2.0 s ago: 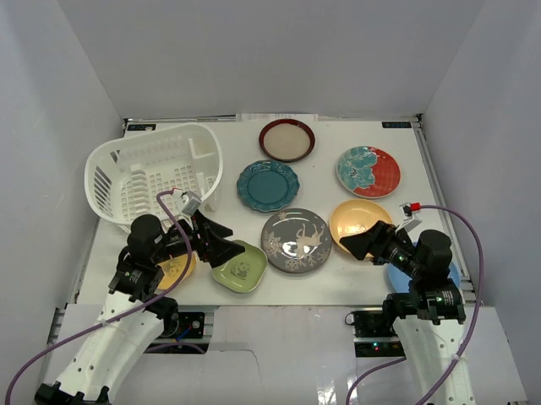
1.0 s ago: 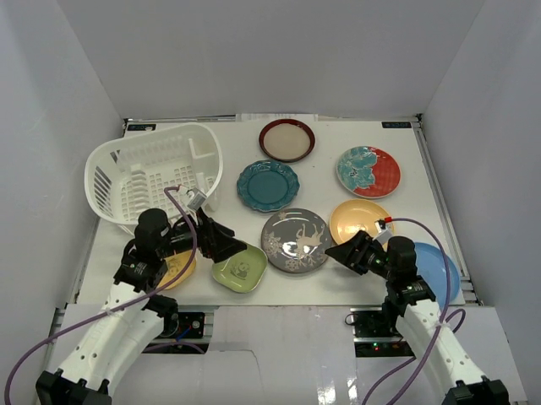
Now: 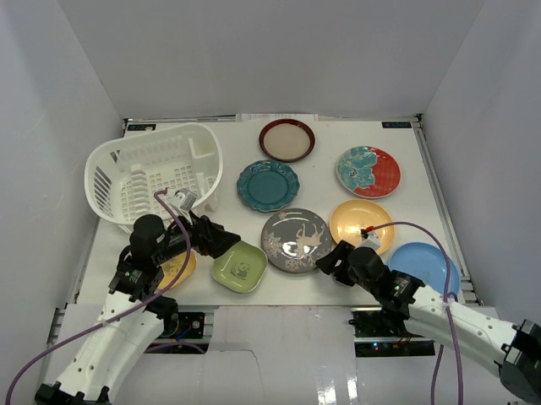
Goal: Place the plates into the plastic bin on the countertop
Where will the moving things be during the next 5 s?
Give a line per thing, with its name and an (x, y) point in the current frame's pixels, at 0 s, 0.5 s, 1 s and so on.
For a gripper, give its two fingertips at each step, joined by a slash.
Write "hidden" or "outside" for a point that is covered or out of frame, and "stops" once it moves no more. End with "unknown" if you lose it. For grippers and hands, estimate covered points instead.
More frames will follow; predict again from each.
grey reindeer plate: (297, 240) (295, 239) (299, 242) (289, 218) (279, 214) (273, 215) (272, 211) (250, 184) (163, 148) (159, 179) (165, 192)
robot's left gripper: (224, 227)/(240, 236) (222, 227)/(239, 235) (225, 229)/(242, 235) (234, 226)/(250, 228) (241, 216)/(254, 217) (234, 212)/(249, 213) (247, 211)/(247, 211) (223, 172)/(223, 172) (143, 160)/(143, 160) (142, 187)/(142, 187) (140, 200)/(150, 179)
robot's right gripper: (317, 263)/(331, 269) (313, 255)/(318, 260) (320, 256)/(320, 256) (319, 229)/(319, 229) (307, 222)/(307, 222) (303, 220)/(303, 220) (303, 223)/(303, 224) (300, 226)/(309, 227) (298, 237)/(311, 237) (291, 235)/(306, 234) (285, 214)/(300, 216)

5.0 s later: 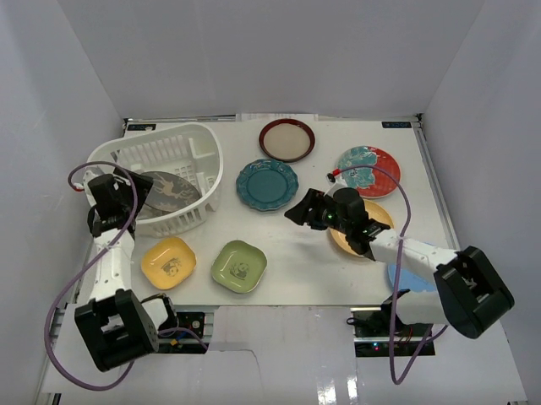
teal scalloped plate: (267, 184) (267, 184) (268, 185) (283, 204) (283, 193) (278, 187) (253, 177) (171, 152) (172, 176) (168, 173) (164, 190)
robot's left gripper: (139, 199)/(150, 178) (142, 195)/(157, 174) (181, 165)/(201, 155) (231, 182)/(249, 179) (247, 184)/(267, 180) (265, 177)/(265, 177) (226, 161)/(227, 161) (146, 152)/(146, 151) (151, 176)/(152, 175) (146, 174)/(147, 173) (143, 195)/(144, 194)
robot's right gripper: (286, 213)/(300, 216) (283, 197)/(295, 207) (286, 197)/(287, 199) (305, 211)/(305, 211) (310, 199)/(310, 199) (310, 201)/(310, 203) (311, 199)/(314, 204) (308, 209)/(317, 213) (304, 205)/(315, 210) (297, 183)/(310, 190) (296, 177)/(310, 185)

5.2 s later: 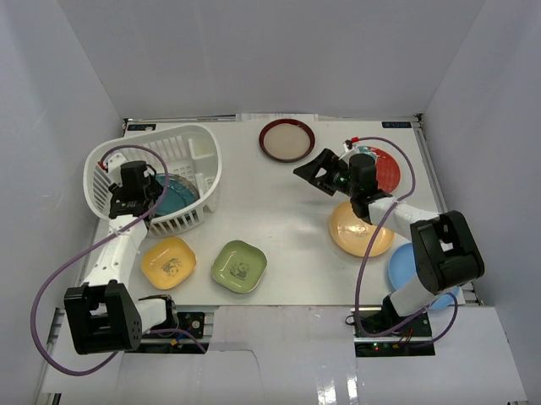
beige plate with dark red rim: (287, 140) (287, 140) (285, 139) (285, 144) (286, 158) (280, 165) (259, 165) (194, 150) (163, 172) (166, 185) (168, 192)
robot's left gripper: (136, 198)/(152, 186) (144, 197)/(168, 181) (199, 184)/(222, 182) (213, 178)/(234, 178) (225, 168)/(244, 165) (240, 169)/(256, 164) (248, 166)/(248, 166) (154, 148)/(154, 148) (143, 182)/(143, 182) (144, 192)/(150, 188) (137, 204)/(160, 187)
robot's right gripper: (295, 170)/(309, 180) (296, 166)/(307, 178) (297, 153)/(306, 163) (301, 151)/(301, 151) (318, 163)/(318, 163) (310, 170)/(310, 170) (302, 174)/(309, 181) (304, 179)/(315, 180) (304, 197)/(317, 199) (308, 207)/(322, 209) (319, 209)/(327, 211)

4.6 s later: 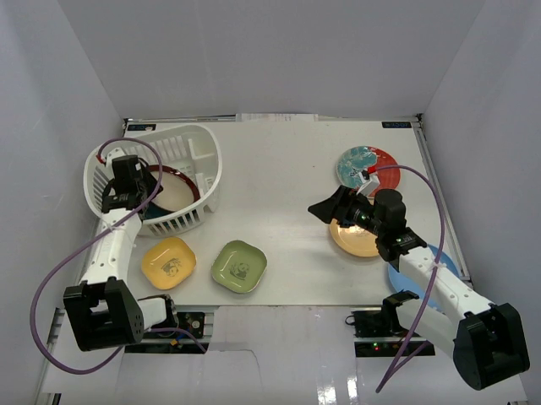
red plate with teal flower: (369, 171) (369, 171) (369, 171) (368, 171) (354, 161) (314, 178) (290, 184) (264, 179) (192, 172) (164, 189) (167, 190)
robot's left gripper: (141, 195)/(154, 185) (137, 201)/(161, 184) (171, 185)/(197, 176) (236, 198)/(253, 205) (250, 187)/(267, 192) (263, 183)/(279, 179) (272, 180)/(272, 180) (235, 168)/(235, 168) (127, 167)/(127, 167) (139, 189)/(139, 189) (134, 196)/(155, 177)
robot's right gripper: (310, 207)/(325, 209) (324, 204)/(330, 206) (385, 178)/(394, 190) (389, 184)/(394, 195) (385, 177)/(385, 177) (338, 183)/(338, 183) (325, 196)/(325, 196) (318, 189)/(323, 195) (310, 208)/(320, 211) (316, 218)/(336, 219) (324, 221)/(342, 221)

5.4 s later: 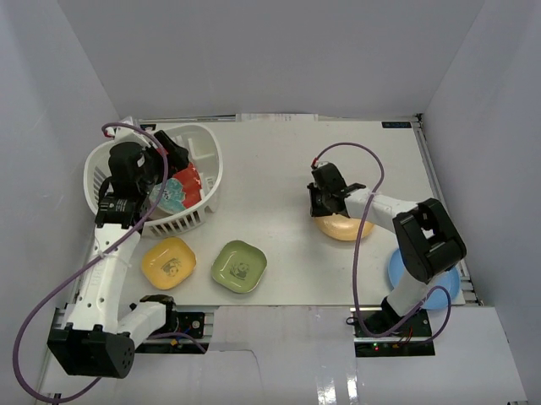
round orange plate: (344, 214) (332, 202) (332, 202) (332, 202) (333, 202) (325, 191) (274, 172) (178, 182) (169, 182) (169, 181) hidden
round blue plate: (424, 275) (424, 275) (424, 275) (424, 275) (424, 270) (413, 250) (375, 223) (320, 205) (240, 159) (187, 165) (168, 176)
robot's left gripper: (159, 163)/(184, 150) (156, 179)/(182, 166) (239, 181)/(261, 180) (283, 207)/(305, 209) (297, 200)/(319, 202) (304, 201)/(304, 201) (202, 137)/(202, 137) (138, 195)/(138, 195) (136, 186)/(160, 169) (132, 103)/(163, 96) (168, 148)/(195, 142)
robot's right gripper: (312, 212)/(314, 212) (299, 202)/(300, 201) (305, 183)/(317, 182) (388, 227)/(410, 240) (394, 246)/(408, 257) (385, 230)/(386, 230) (344, 214)/(344, 214) (300, 205)/(300, 205) (221, 165)/(221, 165) (169, 179)/(169, 179) (160, 200)/(171, 181)

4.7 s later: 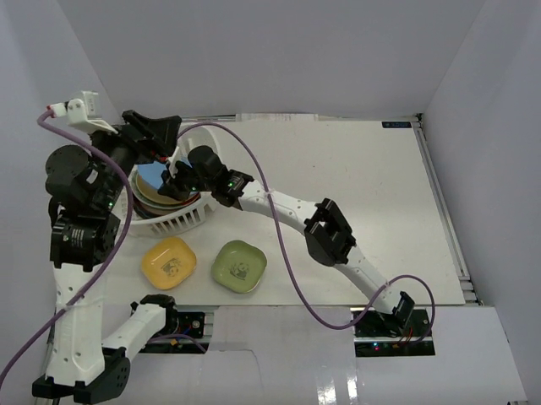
green square plate: (239, 267) (239, 267) (239, 267) (239, 267) (243, 270) (250, 269) (262, 233) (241, 168) (179, 154) (173, 170) (171, 173)
yellow square plate: (168, 263) (168, 263) (168, 263) (168, 263) (170, 263) (170, 263) (168, 263) (168, 263) (168, 263) (178, 259) (207, 242)
robot's left gripper: (148, 120)/(177, 115) (174, 166)/(199, 162) (210, 227)/(228, 222) (210, 253)/(232, 248) (216, 248)/(238, 244) (226, 274)/(233, 273) (238, 234)/(238, 234) (218, 174)/(218, 174) (158, 164)/(158, 164) (152, 184)/(152, 184) (150, 185)/(153, 183)
robot's right gripper: (158, 191)/(159, 189) (192, 205)/(202, 186) (276, 237)/(278, 234) (289, 243)/(292, 240) (293, 239)/(296, 235) (296, 240)/(299, 236) (302, 243)/(313, 238) (256, 253)/(274, 248) (192, 261)/(209, 253) (198, 257)/(198, 257) (232, 225)/(232, 225)

